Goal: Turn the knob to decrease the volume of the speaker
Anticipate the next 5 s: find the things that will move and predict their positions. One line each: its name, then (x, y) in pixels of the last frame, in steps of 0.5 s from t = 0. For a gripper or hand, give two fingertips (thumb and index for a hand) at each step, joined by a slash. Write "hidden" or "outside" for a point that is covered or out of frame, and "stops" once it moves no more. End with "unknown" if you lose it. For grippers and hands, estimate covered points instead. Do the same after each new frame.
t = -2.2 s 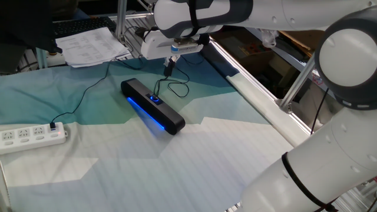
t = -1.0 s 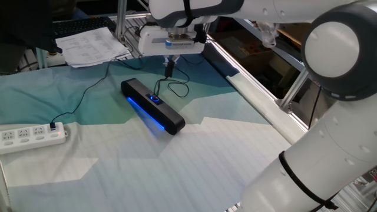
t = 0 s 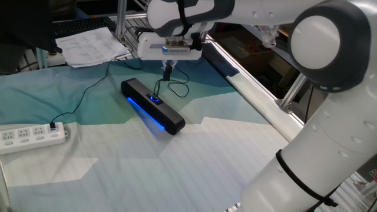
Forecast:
robot gripper: (164, 81)/(167, 81) (163, 82)/(166, 82) (162, 83)/(165, 83) (161, 83)/(164, 84) (161, 83)/(164, 84) (161, 83)/(163, 84) (160, 83)/(162, 84) (160, 86)/(162, 87) (160, 91)/(162, 92) (158, 94)/(161, 95) (157, 97)/(159, 98)

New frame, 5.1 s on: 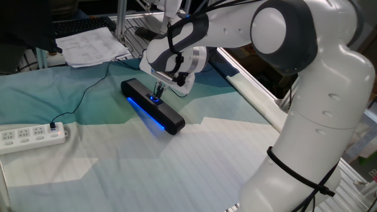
robot gripper: (157, 97)/(159, 98) (155, 97)/(158, 98) (154, 98)/(156, 99) (153, 98)/(155, 99) (153, 98)/(155, 99) (152, 97)/(156, 99) (151, 97)/(158, 100) (150, 96)/(160, 101) (149, 96)/(162, 101) (148, 95)/(164, 102) (147, 95)/(166, 103)
human hand: outside (28, 117)/(34, 105) (86, 94)/(93, 83) (118, 85)/(128, 75) (124, 88)/(132, 79) (126, 92)/(131, 81) (126, 95)/(130, 82) (126, 98)/(128, 84) (125, 101)/(127, 86) (125, 105)/(125, 88) (125, 108)/(124, 90)

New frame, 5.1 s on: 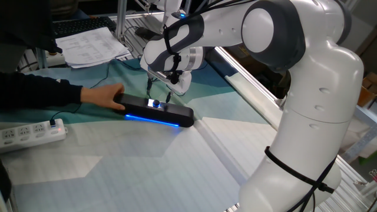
human hand: (125, 108)/(124, 90) (110, 108)/(128, 95) (111, 104)/(132, 95) (114, 100)/(133, 94) outside outside outside outside outside outside outside

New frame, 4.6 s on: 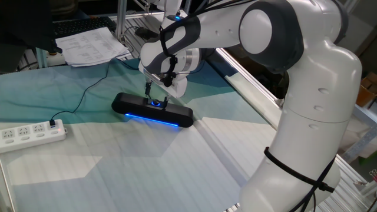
robot gripper: (146, 95)/(164, 109) (146, 96)/(163, 109) (148, 97)/(162, 108) (149, 98)/(160, 108) (150, 99)/(159, 107) (153, 100)/(158, 105) stops

